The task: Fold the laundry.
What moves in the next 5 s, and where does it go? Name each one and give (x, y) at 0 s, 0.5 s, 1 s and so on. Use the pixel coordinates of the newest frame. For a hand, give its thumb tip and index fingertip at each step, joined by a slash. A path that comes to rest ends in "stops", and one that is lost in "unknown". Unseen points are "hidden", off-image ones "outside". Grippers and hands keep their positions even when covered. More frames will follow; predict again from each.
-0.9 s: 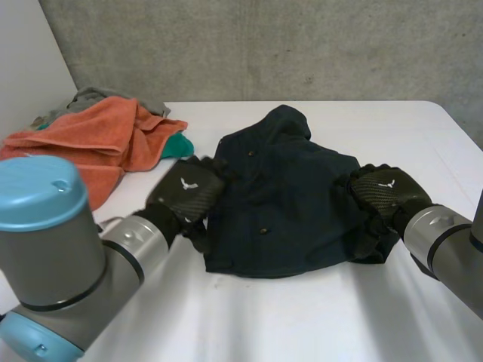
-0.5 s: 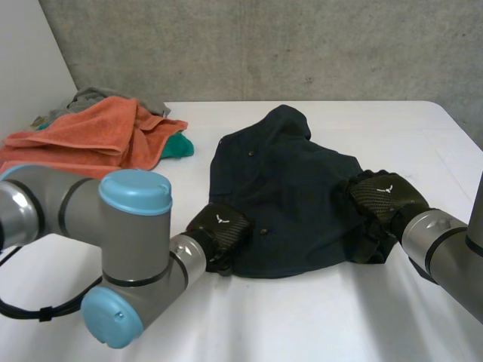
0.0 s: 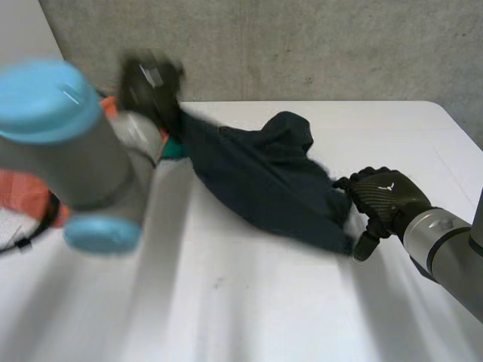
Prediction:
dark navy shorts: (263, 179) (185, 192) (197, 230) (200, 246) (255, 241) (298, 240) (297, 246) (278, 99) (260, 161) (245, 207) (245, 204)
left black-gloved robot hand: (175, 124)/(183, 94) (311, 147)/(333, 106) (227, 277)/(250, 235) (179, 345)/(203, 308) (146, 210)/(165, 181) (161, 179)/(182, 142) (218, 258)/(240, 218) outside (192, 252)/(205, 226) (170, 271)/(195, 214) (165, 289)/(184, 254)
right black-gloved robot hand: (360, 256)/(333, 186) (383, 235)/(365, 166) (353, 254)/(321, 197) (327, 252)/(295, 217) (363, 202)/(340, 176) (386, 172)/(364, 149) (374, 186)/(352, 169) outside (349, 251)/(329, 215) (363, 259)/(327, 206) (346, 246)/(314, 208)

